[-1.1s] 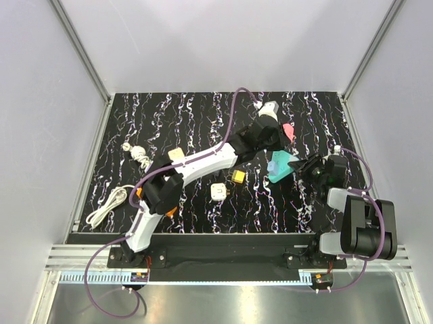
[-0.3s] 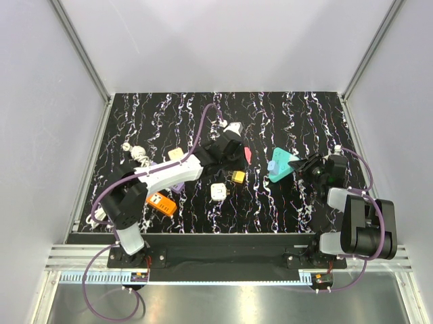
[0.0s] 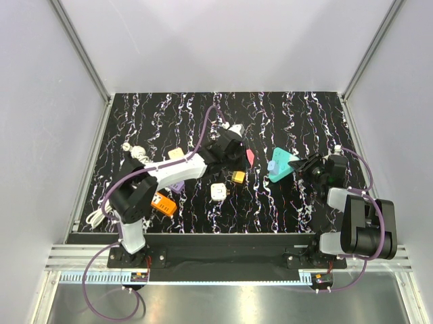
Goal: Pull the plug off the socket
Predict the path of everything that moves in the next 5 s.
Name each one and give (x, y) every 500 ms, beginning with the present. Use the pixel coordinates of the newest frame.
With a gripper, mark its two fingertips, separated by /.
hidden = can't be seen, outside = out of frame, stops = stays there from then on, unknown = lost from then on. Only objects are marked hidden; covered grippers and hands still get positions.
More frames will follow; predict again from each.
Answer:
robot's left gripper: (246, 166)/(249, 166) (244, 169)/(248, 169) (241, 168)/(249, 168) (246, 161)/(263, 162) (258, 164)/(276, 168) (258, 165)/(276, 169) (260, 166)/(277, 170) (265, 167)/(277, 170) (270, 167)/(276, 168) stops

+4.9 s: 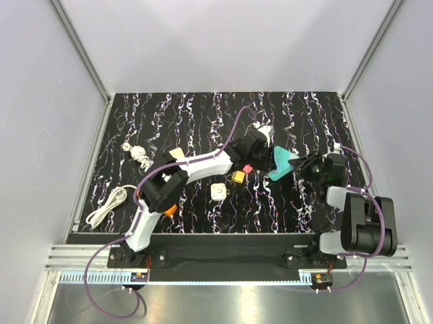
light blue plug: hidden hidden hidden (274, 143) (258, 145) (243, 144) (240, 148) (238, 149) stops
robot's left gripper: (270, 167)/(276, 168) (268, 166)/(274, 167) (263, 166)/(269, 167) (273, 139)/(278, 140) (252, 146)/(258, 147) (238, 146)/(244, 146) (235, 149)/(240, 148) (233, 147)/(242, 146) (225, 146)/(241, 144) (194, 146)/(212, 146) (178, 177)/(195, 176)

